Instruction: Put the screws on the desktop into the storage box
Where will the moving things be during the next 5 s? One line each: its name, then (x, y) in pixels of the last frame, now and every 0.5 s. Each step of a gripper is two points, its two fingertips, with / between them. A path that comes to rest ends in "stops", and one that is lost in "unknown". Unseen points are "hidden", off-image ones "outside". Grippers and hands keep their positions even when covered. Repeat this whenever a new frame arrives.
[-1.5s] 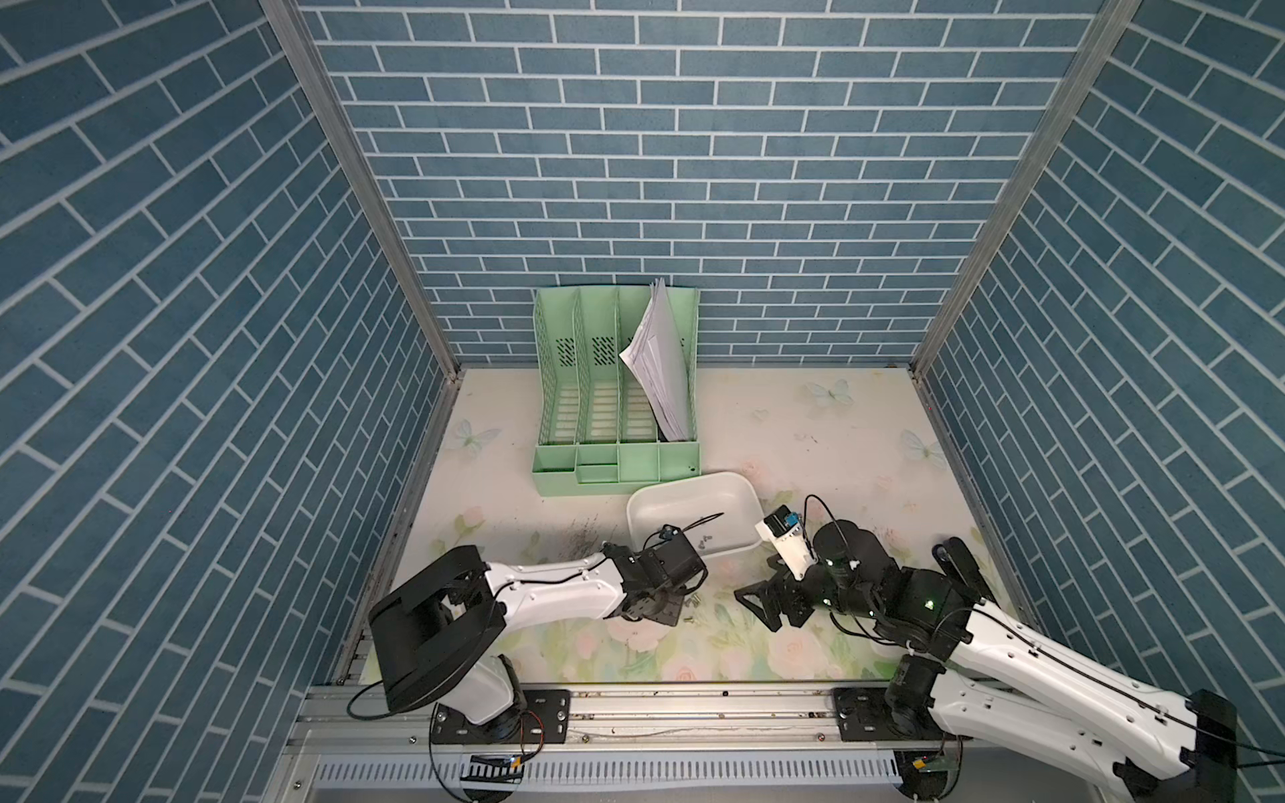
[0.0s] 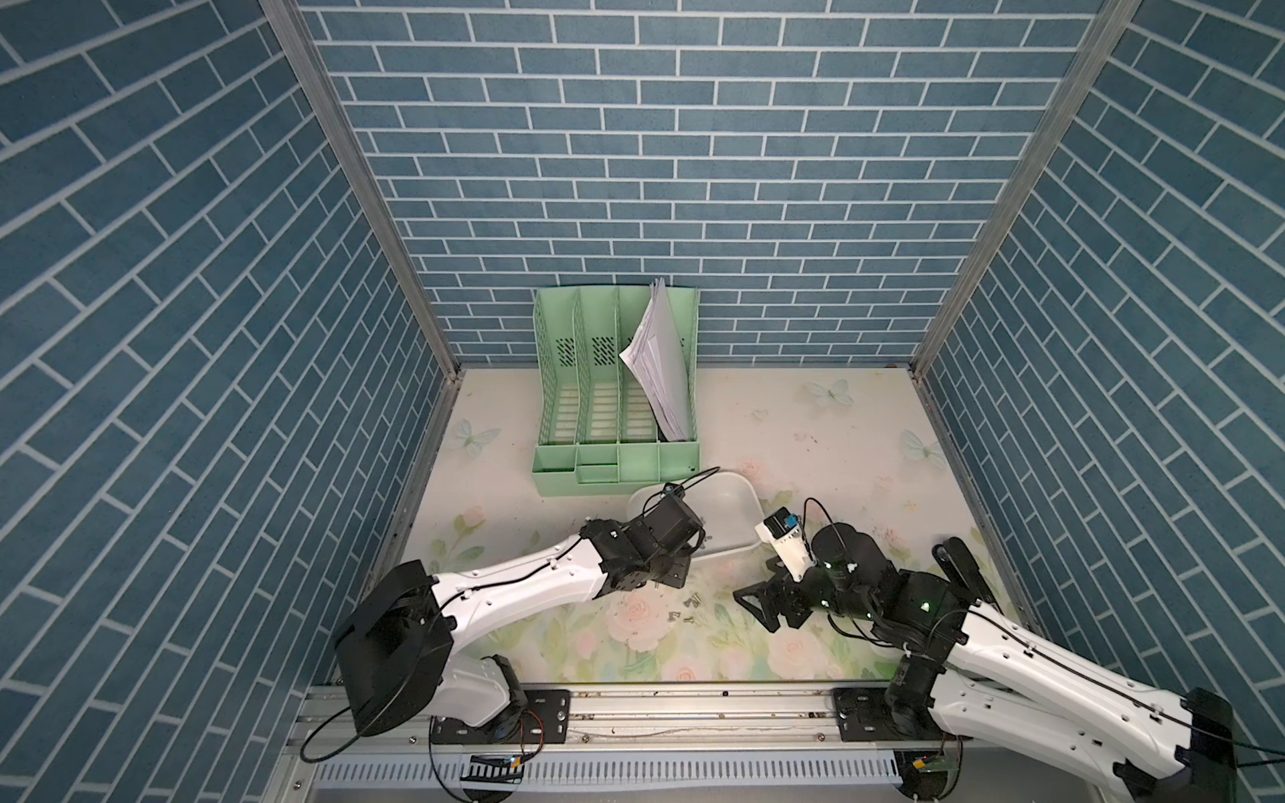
robot's left gripper: (670, 554)/(677, 557) (651, 539)/(689, 549) (627, 547)/(677, 559) (615, 572)/(663, 585) stops
robot's right gripper: (735, 595)/(767, 566) (734, 595)/(767, 566) (723, 611)/(756, 582) (709, 606)/(732, 586) (695, 602)/(711, 588) (690, 610)/(703, 597) (687, 611)/(698, 600) (687, 609)/(696, 600) (689, 612)/(698, 603) (691, 611)/(696, 606) (700, 602)/(705, 596)

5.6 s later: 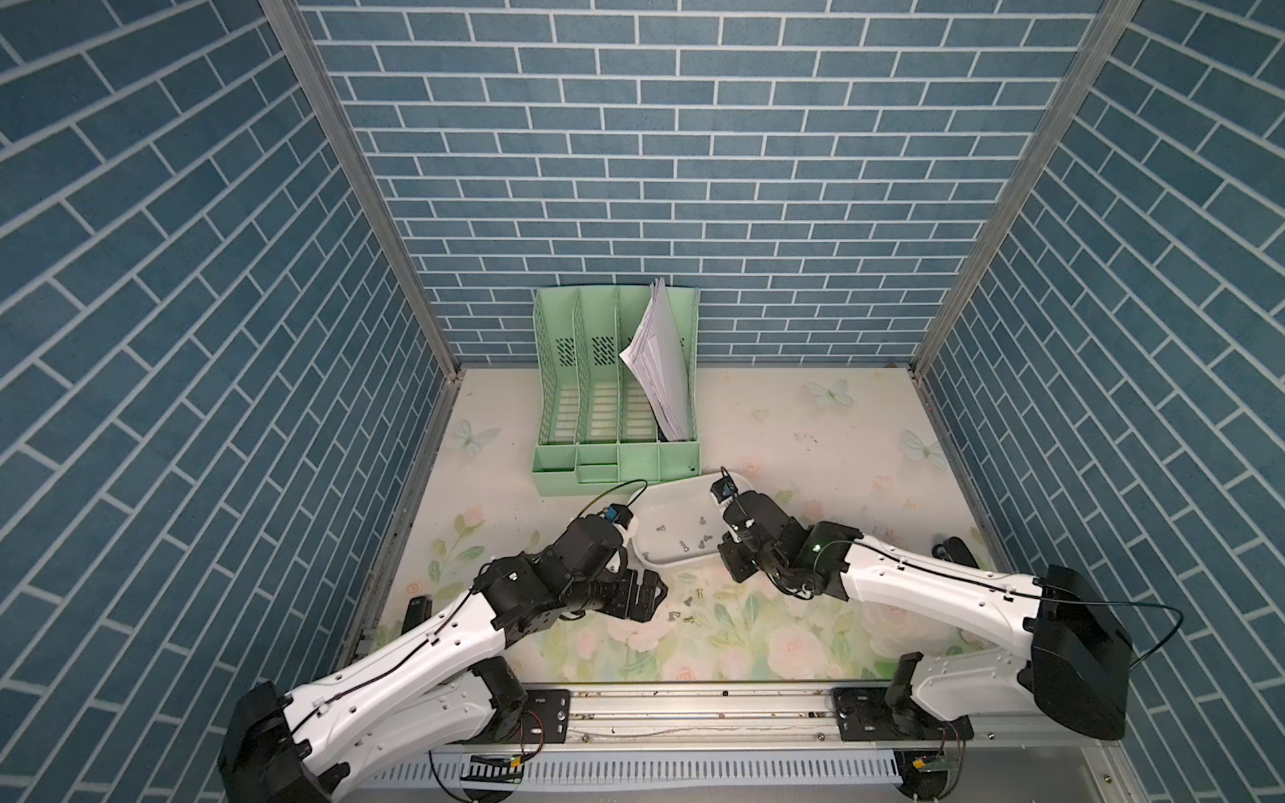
robot's left gripper: (618, 580)/(666, 592) (619, 578)/(667, 591) (622, 577)/(669, 589) (622, 576)/(670, 589) (622, 576)/(670, 589) (622, 576)/(669, 589) (622, 577)/(670, 589) (621, 576)/(669, 588) (618, 576)/(666, 587) (625, 582)/(669, 591) (644, 603)/(680, 614)
robot's right gripper: (723, 541)/(729, 537) (720, 529)/(731, 522) (751, 584)/(766, 575) (746, 600)/(762, 591) (746, 609)/(760, 602) (750, 606)/(757, 603) (748, 586)/(754, 583) (718, 531)/(723, 528) (701, 526)/(730, 507) (721, 565)/(760, 533) (741, 590)/(778, 558)

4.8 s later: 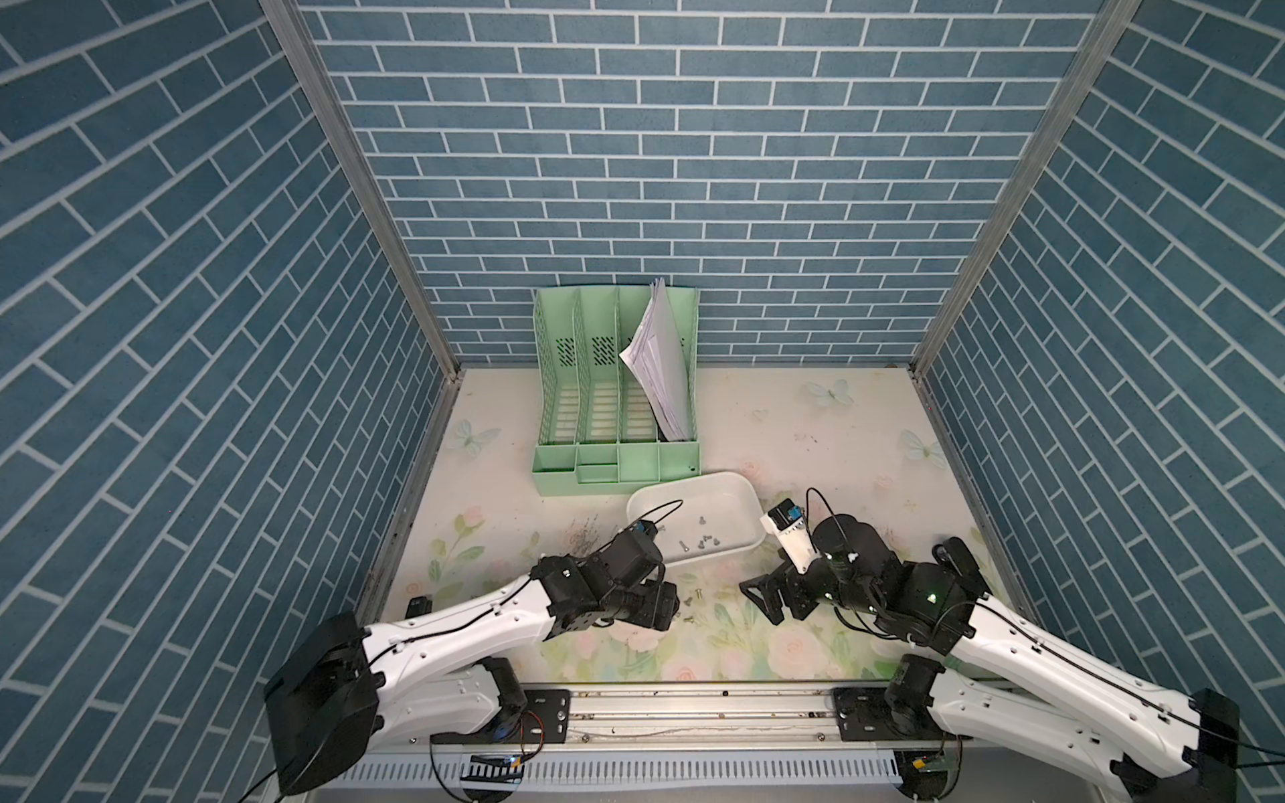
robot's left gripper: (638, 596)/(678, 606) (656, 610)/(683, 619) (660, 614)/(680, 621) (666, 616)/(681, 622) (671, 618)/(679, 621) (671, 615)/(678, 618) (664, 615)/(682, 622) (672, 613)/(686, 618) stops

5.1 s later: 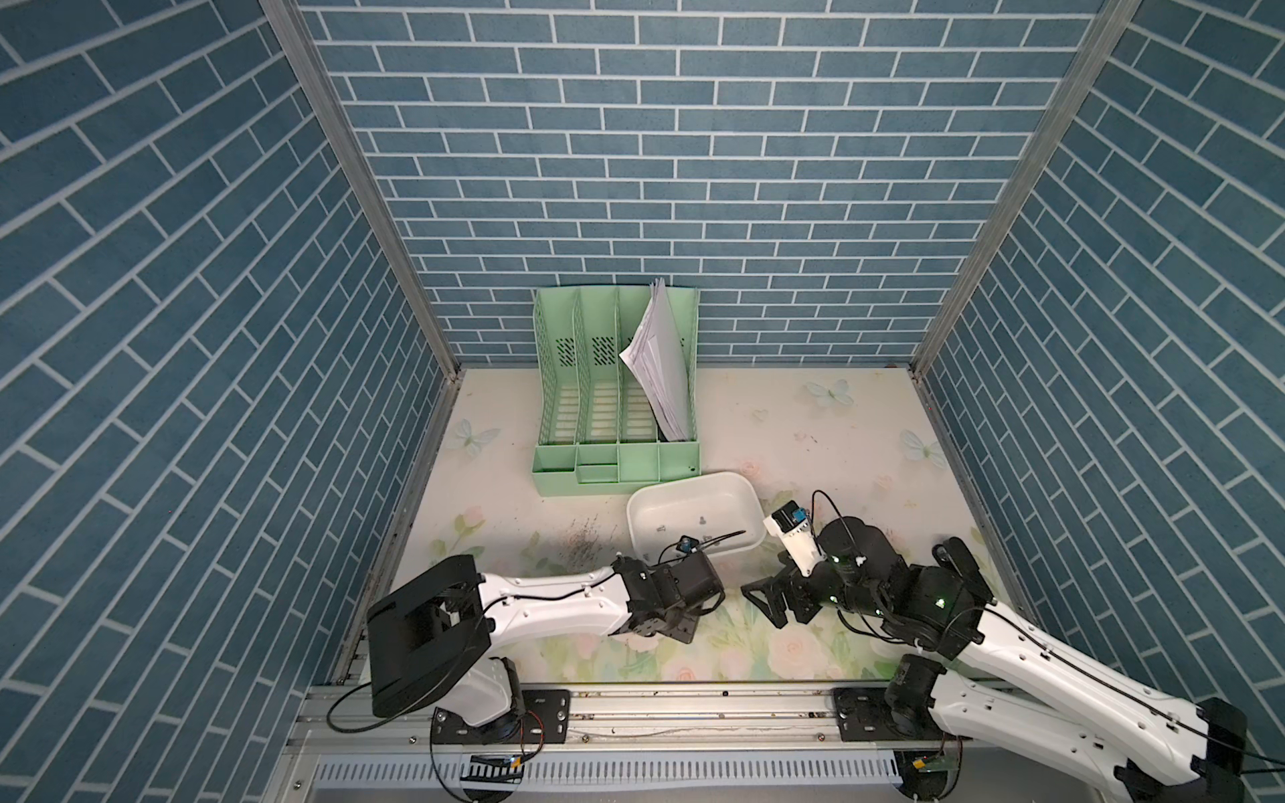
robot's left gripper: (670, 610)/(689, 618) (665, 617)/(682, 624) (658, 625)/(673, 631) (655, 629)/(667, 634) (659, 629)/(662, 631) (665, 624)/(668, 626) (676, 591)/(679, 591) (667, 539)/(670, 539) (643, 517)/(690, 527) (609, 546)/(660, 557) (604, 581)/(649, 589)
robot's right gripper: (743, 590)/(778, 558) (743, 590)/(778, 558) (743, 590)/(778, 558) (743, 590)/(778, 559) (743, 590)/(778, 559) (744, 588)/(780, 557) (749, 578)/(787, 550) (748, 582)/(787, 556) (737, 597)/(776, 567) (710, 607)/(746, 576) (696, 610)/(729, 581)

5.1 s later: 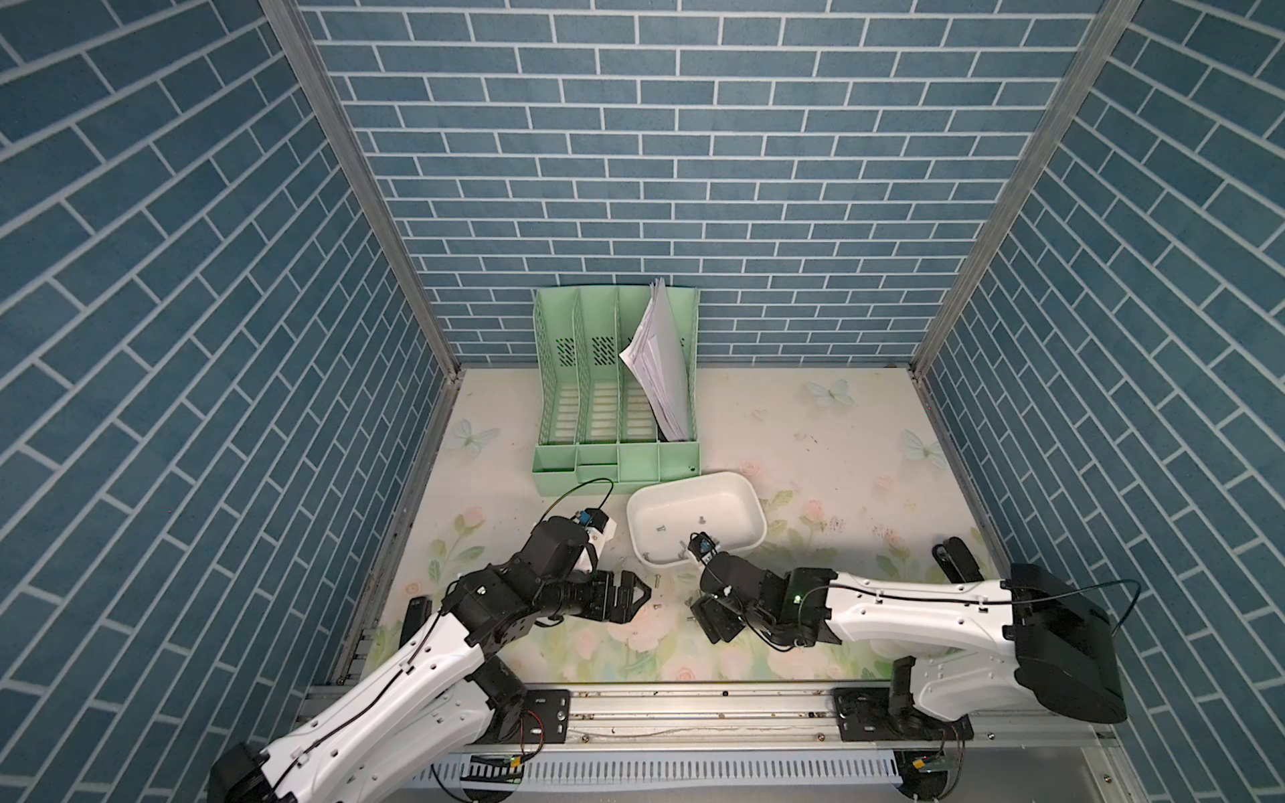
robot's right gripper: (692, 611)/(724, 583) (684, 620)/(708, 598) (683, 622)/(701, 604) (686, 625)/(700, 610) (687, 622)/(697, 612) (688, 620)/(695, 613) (689, 618)/(696, 611) (692, 612)/(697, 607) stops

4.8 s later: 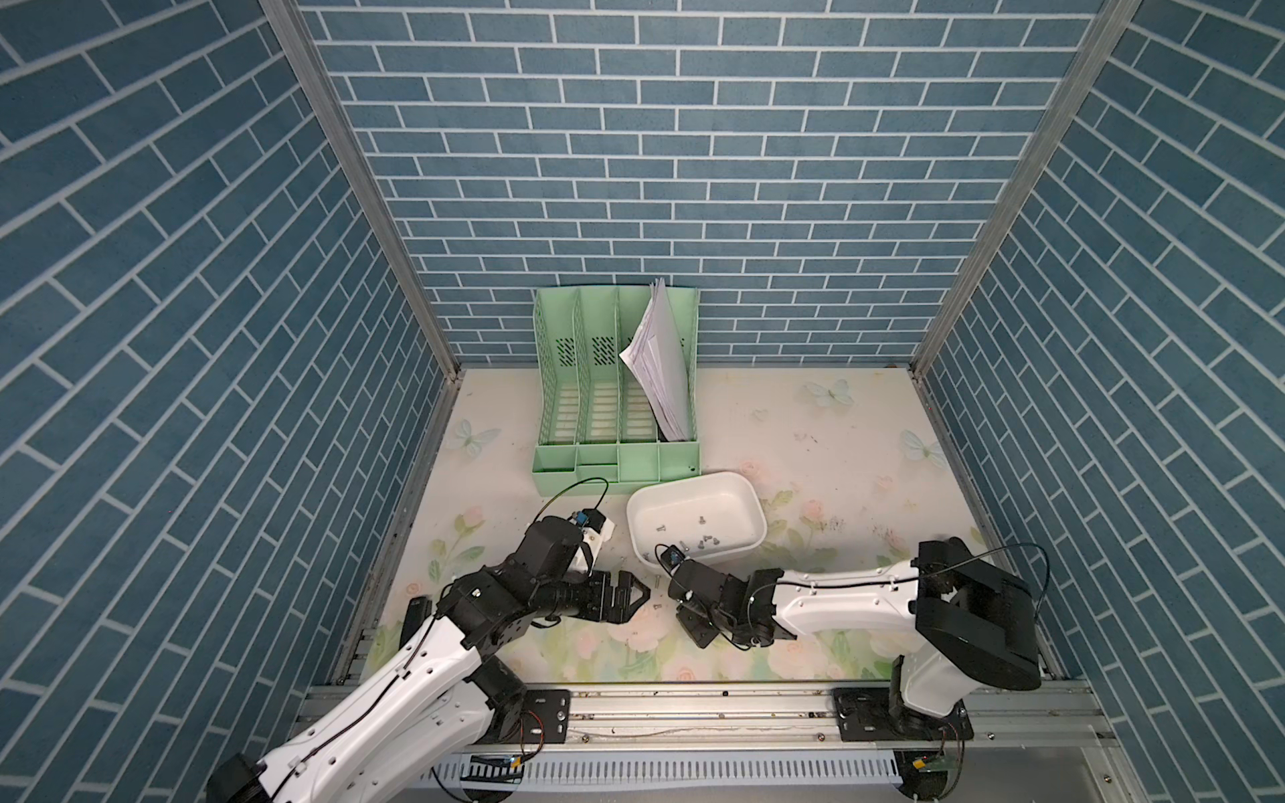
robot's left gripper: (605, 588)/(649, 594) (605, 588)/(649, 595) (605, 588)/(649, 594) (605, 589)/(649, 594) (605, 588)/(649, 593) (603, 589)/(649, 593) (598, 583)/(647, 585) (622, 586)/(671, 596) (637, 601)/(671, 608) (648, 602)/(672, 606) (649, 606)/(667, 608)
robot's right gripper: (682, 614)/(695, 601) (682, 611)/(692, 602) (692, 606)/(700, 598) (711, 575)/(720, 568) (705, 520)/(715, 514) (694, 519)/(725, 498) (718, 564)/(755, 530) (739, 587)/(775, 554) stops

